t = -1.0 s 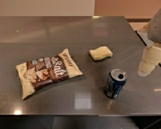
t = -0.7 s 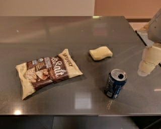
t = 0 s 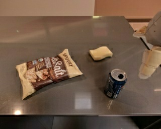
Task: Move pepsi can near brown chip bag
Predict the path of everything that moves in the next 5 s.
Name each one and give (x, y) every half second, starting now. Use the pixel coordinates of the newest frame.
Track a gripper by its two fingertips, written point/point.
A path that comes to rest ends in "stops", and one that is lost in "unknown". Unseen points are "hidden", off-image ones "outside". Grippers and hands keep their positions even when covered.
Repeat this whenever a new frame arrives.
blue pepsi can: (115, 83) (115, 83) (115, 83) (115, 83) (115, 84) (112, 84) (105, 82) (92, 83) (83, 82) (79, 79) (76, 77)
robot gripper: (133, 35)/(142, 78) (125, 43)/(140, 85) (117, 52)/(135, 95) (112, 59)/(127, 99) (110, 66)/(119, 93) (107, 70)/(112, 88) (99, 69)/(104, 87) (86, 69)/(91, 88) (76, 68)/(80, 86) (73, 66)/(76, 83) (70, 63)/(73, 80)

